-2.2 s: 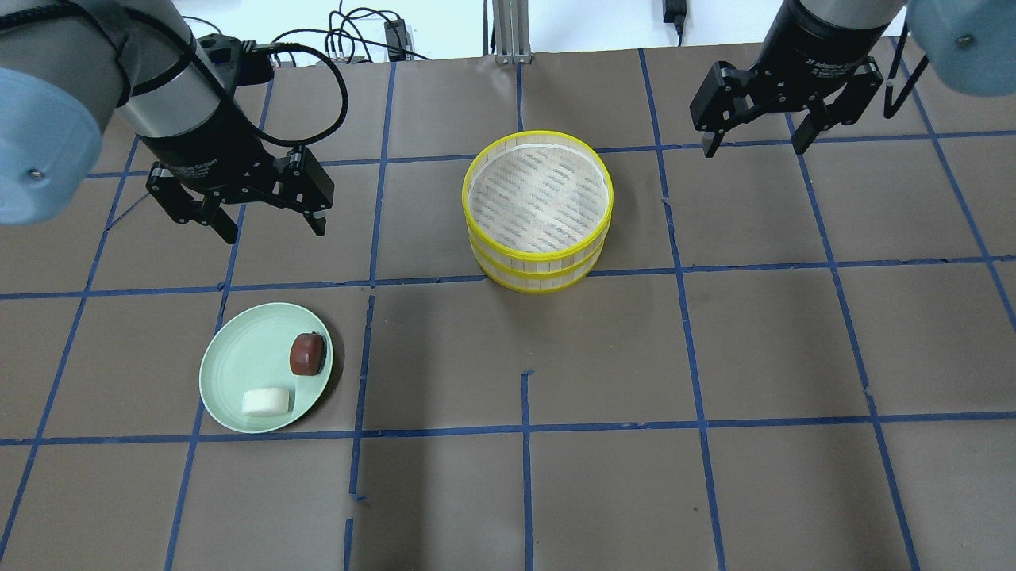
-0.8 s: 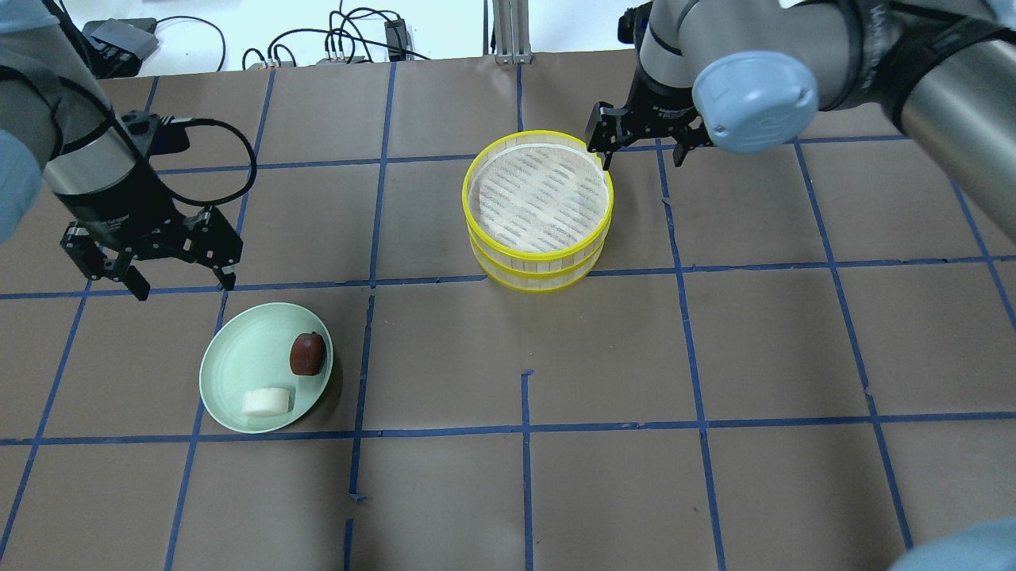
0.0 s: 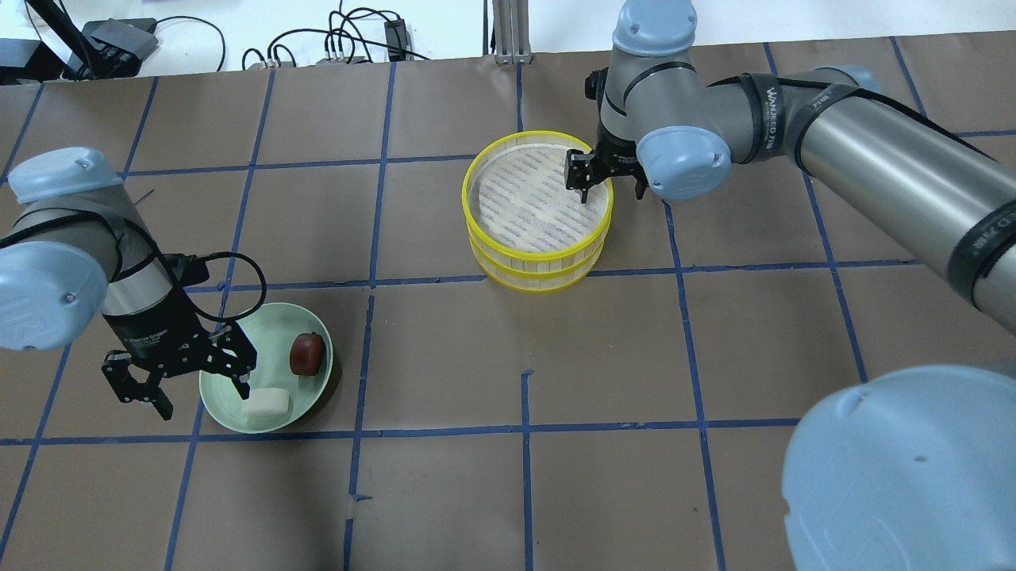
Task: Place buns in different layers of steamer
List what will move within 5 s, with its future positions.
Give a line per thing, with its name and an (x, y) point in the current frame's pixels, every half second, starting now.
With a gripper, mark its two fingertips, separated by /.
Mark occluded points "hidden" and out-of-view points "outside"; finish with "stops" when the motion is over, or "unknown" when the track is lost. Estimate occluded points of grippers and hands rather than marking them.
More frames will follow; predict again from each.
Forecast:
yellow-rimmed steamer layer: (538, 203) (538, 203) (540, 203) (540, 200) (601, 180) (712, 172) (768, 179) (779, 186) (778, 193) stops
white bun: (267, 401) (267, 401) (267, 401) (267, 401) (267, 401) (267, 401) (262, 399) (241, 348) (213, 278) (192, 225) hidden
robot's left gripper: (169, 416)/(240, 397) (194, 412)/(261, 398) (213, 392)/(276, 382) (226, 397)/(288, 388) (227, 400)/(288, 392) (230, 407)/(287, 399) (241, 412)/(278, 406) (249, 390)/(253, 389) (190, 291)/(195, 290) (214, 214)/(219, 214) (373, 187)/(377, 186)
robot's right gripper: (584, 197)/(637, 194) (597, 201)/(623, 200) (608, 198)/(616, 198) (611, 195)/(616, 195) (657, 169)/(664, 169) (790, 157)/(796, 156) (850, 162)/(857, 161) (849, 179)/(855, 178) stops

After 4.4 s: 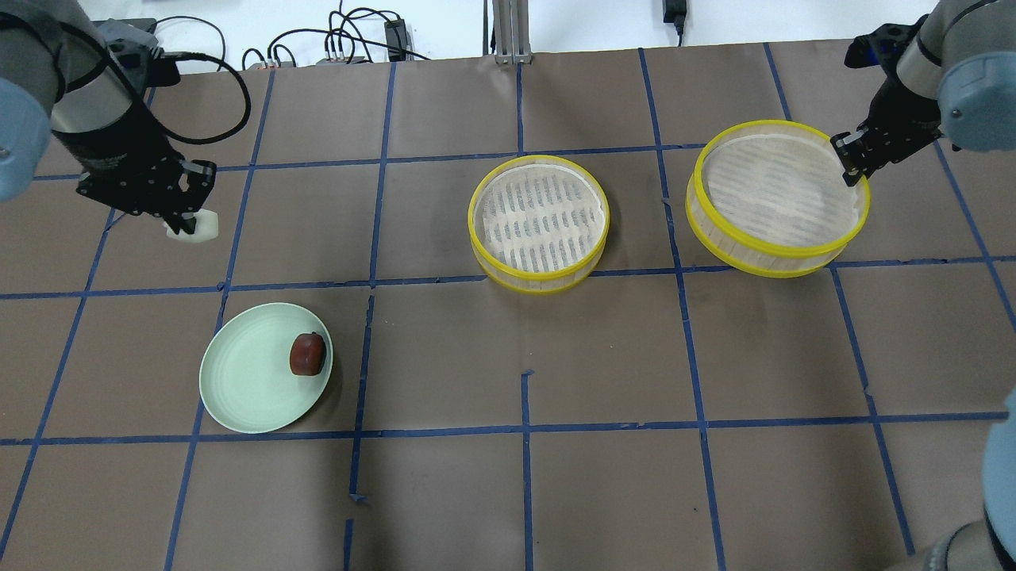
yellow-rimmed steamer layer: (778, 198) (778, 198) (778, 198) (777, 198) (772, 194) (705, 184) (589, 182) (550, 195) (536, 201) stops
white bun: (192, 225) hidden hidden hidden (548, 255) (548, 255) (548, 255) hidden hidden hidden hidden
robot's left gripper: (191, 224)/(197, 224) (330, 187)/(335, 187) (480, 197)/(484, 197) (511, 207)/(532, 204) (415, 178)/(477, 178) (210, 213)/(275, 215) (188, 300)/(250, 295) (252, 298)/(311, 295) (268, 325)/(325, 323) (278, 342)/(331, 340) (294, 343)/(320, 342)
robot's right gripper: (848, 181)/(854, 180) (848, 181)/(854, 179) (847, 182)/(853, 180) (847, 182)/(853, 181) (845, 179)/(851, 179) (742, 177)/(748, 177) (623, 197)/(629, 198) (605, 209)/(611, 211) stops

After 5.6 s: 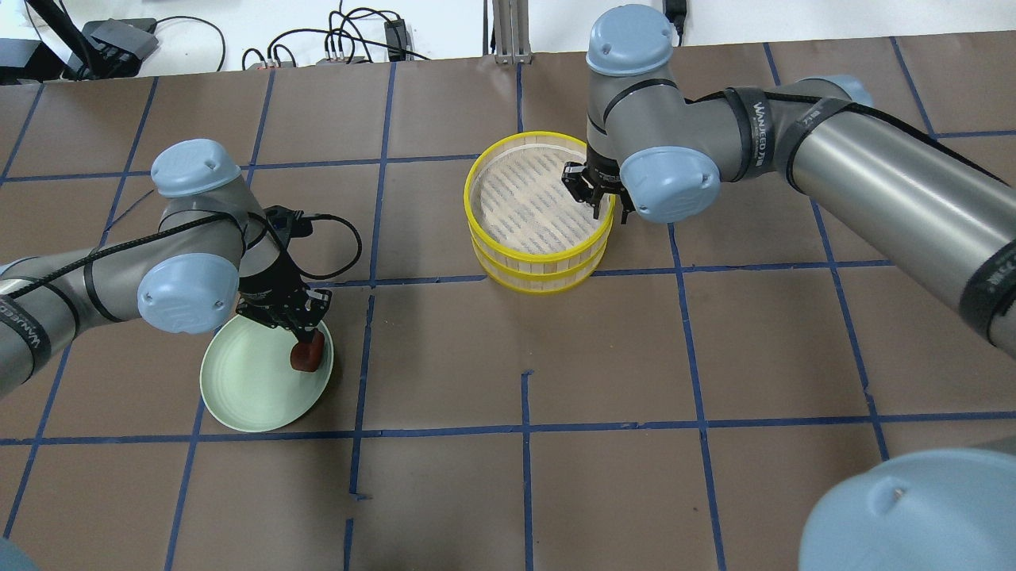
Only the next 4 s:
brown bun: (306, 351) (292, 310) (318, 245) (414, 199) (495, 176) (535, 166) (510, 167) stops
robot's left gripper: (303, 338)/(307, 338) (284, 307)/(289, 307) (306, 236)/(311, 236) (422, 179)/(427, 179) (518, 165)/(524, 164) (507, 156)/(552, 149) (361, 161)/(424, 151) (218, 228)/(295, 214) (193, 256)/(274, 243)
robot's right gripper: (599, 213)/(624, 218) (623, 180)/(686, 188) (703, 160)/(782, 167) (708, 179)/(796, 182) (727, 165)/(817, 162) (729, 157)/(818, 152) stops

